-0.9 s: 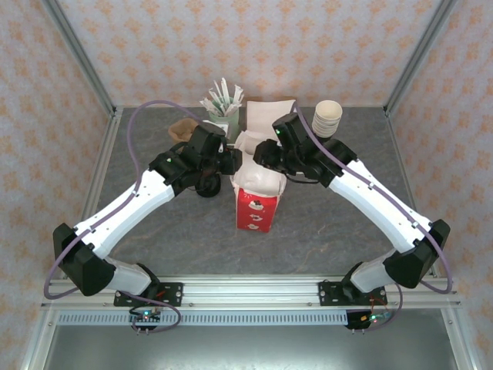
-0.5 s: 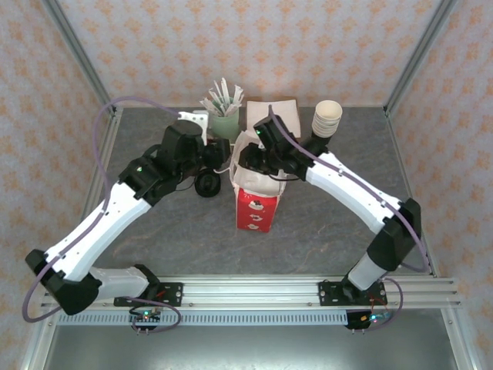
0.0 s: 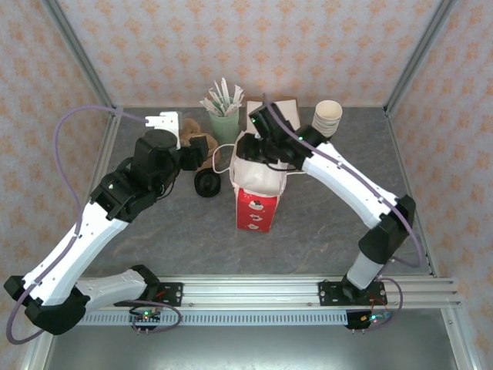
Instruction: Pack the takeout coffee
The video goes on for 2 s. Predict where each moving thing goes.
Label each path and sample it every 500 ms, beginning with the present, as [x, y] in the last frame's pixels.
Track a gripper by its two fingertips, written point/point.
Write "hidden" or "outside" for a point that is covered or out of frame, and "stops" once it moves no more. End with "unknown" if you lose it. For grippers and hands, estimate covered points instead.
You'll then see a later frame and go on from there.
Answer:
robot's left gripper: [175, 137]/[200, 137] [134, 156]/[168, 149] [134, 188]/[162, 181] [141, 178]/[168, 173] [143, 176]/[170, 171]
robot's right gripper: [241, 151]/[250, 153] [329, 132]/[356, 139] [345, 181]/[372, 191] [335, 173]/[361, 180] [334, 170]/[360, 177]

